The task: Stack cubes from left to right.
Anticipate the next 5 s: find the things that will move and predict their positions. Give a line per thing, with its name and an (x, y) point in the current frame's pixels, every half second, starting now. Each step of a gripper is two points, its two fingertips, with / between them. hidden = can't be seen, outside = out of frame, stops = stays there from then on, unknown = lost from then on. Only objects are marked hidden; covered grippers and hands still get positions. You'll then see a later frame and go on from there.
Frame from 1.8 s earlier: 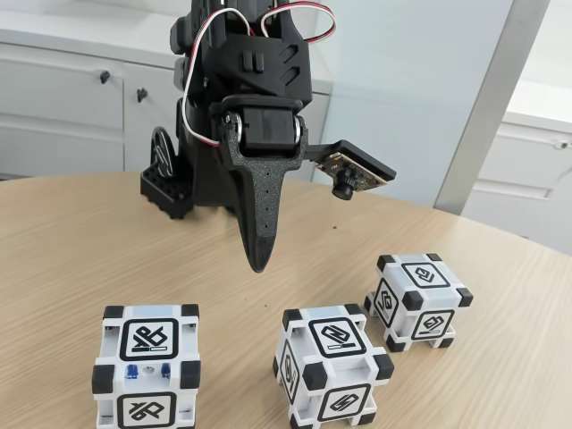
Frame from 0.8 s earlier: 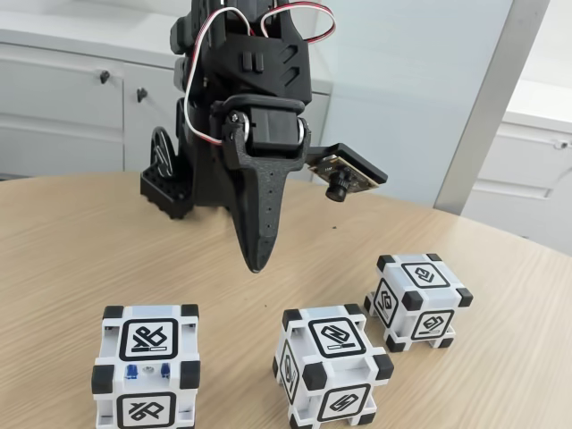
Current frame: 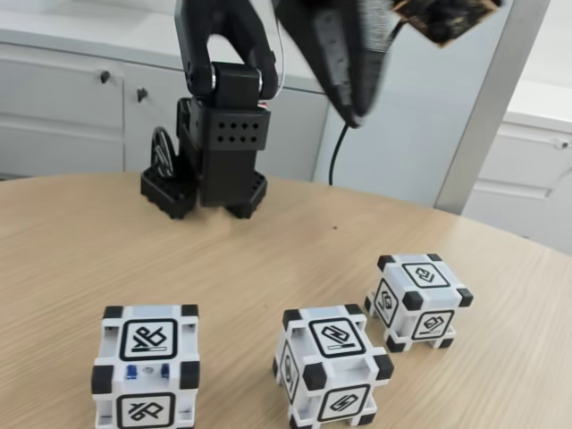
white cube with heart-like symbol: (418, 300) (418, 300) (418, 300) (418, 300) (418, 300) (418, 300) (417, 301) (411, 302) (405, 302) stops
gripper: (359, 123)/(359, 123) (496, 94)/outside (418, 188)/(508, 200) (392, 228)/(465, 240) (384, 237)/(456, 251) (363, 253)/(429, 272) (377, 277)/(450, 296) (353, 300)/(416, 320) (349, 304)/(419, 329) (372, 291)/(449, 314) (372, 293)/(438, 308)

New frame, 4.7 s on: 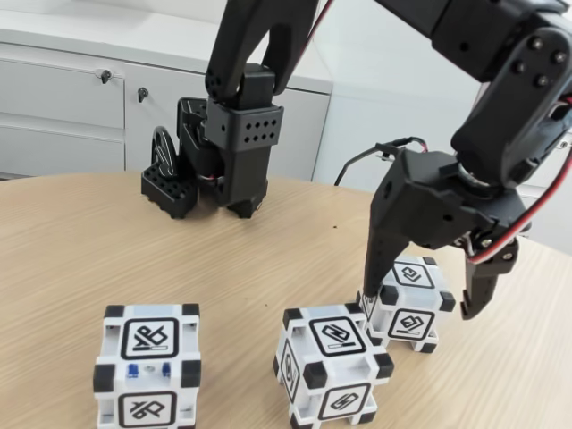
white cube with heart-like symbol: (405, 302) (405, 302) (401, 305) (406, 266) (313, 255) (121, 239) (113, 304) (120, 305) (147, 308) (143, 304) (143, 303)
gripper: (372, 293)/(443, 312) (371, 294)/(427, 306) (370, 293)/(422, 309) (424, 242)/(492, 254) (274, 235)/(353, 266) (93, 218)/(110, 259) (91, 272)/(106, 331) (90, 272)/(110, 330) (113, 277)/(141, 334) (128, 257)/(153, 314) (125, 262)/(147, 319)

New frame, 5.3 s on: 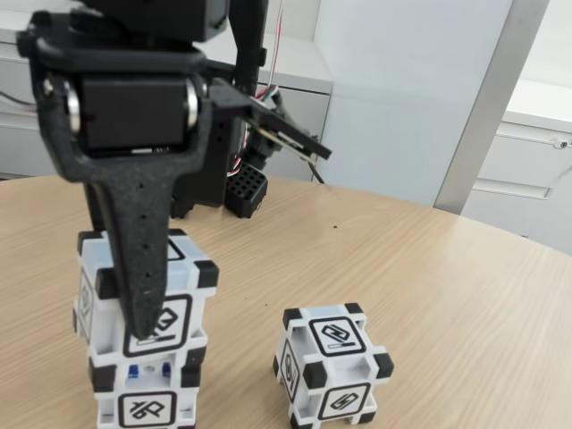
gripper: (119, 271)/(142, 330) (120, 271)/(139, 330) (123, 269)/(142, 328) (133, 258)/(153, 315) (140, 251)/(178, 345) (140, 161)/(181, 206) (317, 172)/(423, 207) (324, 295)/(381, 387) (357, 289)/(422, 373) (337, 289)/(385, 370) (331, 288)/(382, 369)

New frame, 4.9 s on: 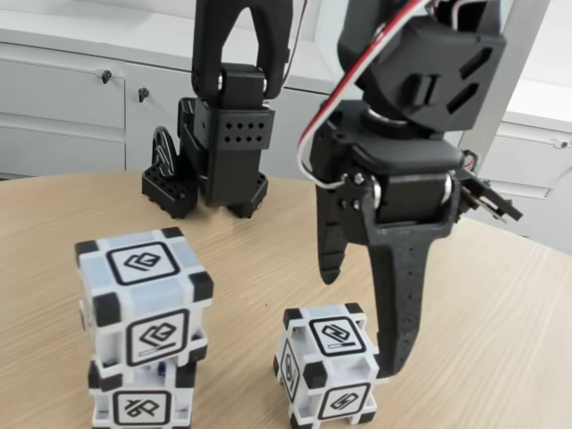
white cube with paperclip symbol: (331, 366) (331, 366) (331, 366) (331, 366) (331, 365) (330, 364) (330, 362) (315, 346) (346, 294) (397, 131) (302, 59)
gripper: (331, 288)/(379, 368) (325, 315)/(377, 398) (323, 317)/(372, 399) (332, 305)/(388, 382) (326, 313)/(376, 390) (319, 293)/(367, 367) (303, 311)/(344, 388) (294, 315)/(323, 375) (311, 301)/(344, 357) (369, 164)/(435, 161) (264, 106)/(303, 83)

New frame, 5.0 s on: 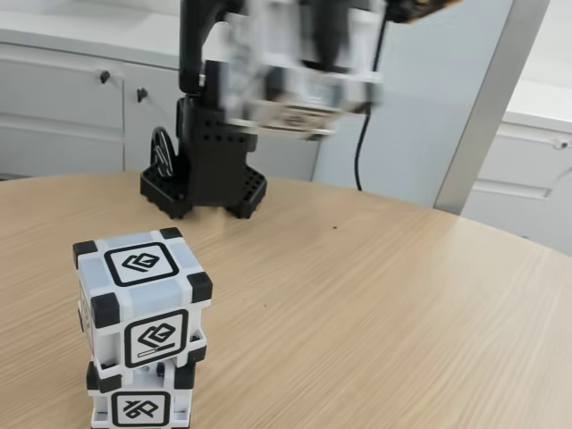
white cube with paperclip symbol: (302, 59) (203, 48) (179, 76) (155, 104) (150, 130) (146, 157) (143, 173) (136, 200) (136, 219) stops
gripper: (264, 106)/(303, 83) (180, 96)/(190, 70) (181, 147)/(188, 153) (146, 150)/(136, 147) (140, 191)/(129, 213) (140, 193)/(130, 216) (141, 206)/(131, 237) (136, 211)/(123, 250) (141, 206)/(125, 265) (146, 73)/(130, 2) outside

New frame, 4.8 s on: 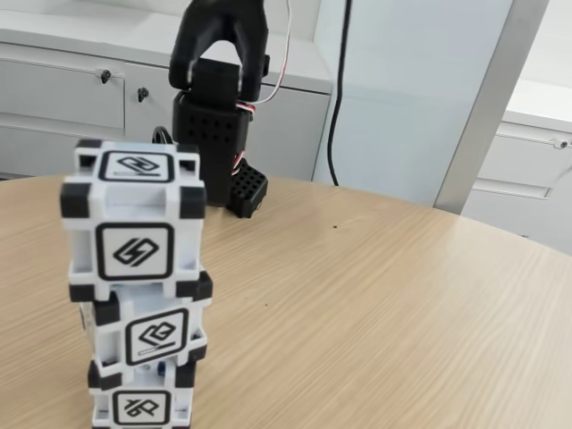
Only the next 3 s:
gripper: outside (351, 3)/(351, 3) (320, 13)/(320, 13) (315, 231)/(315, 231) (272, 271)/(272, 271) (248, 272)/(248, 272) (248, 272)/(248, 272)

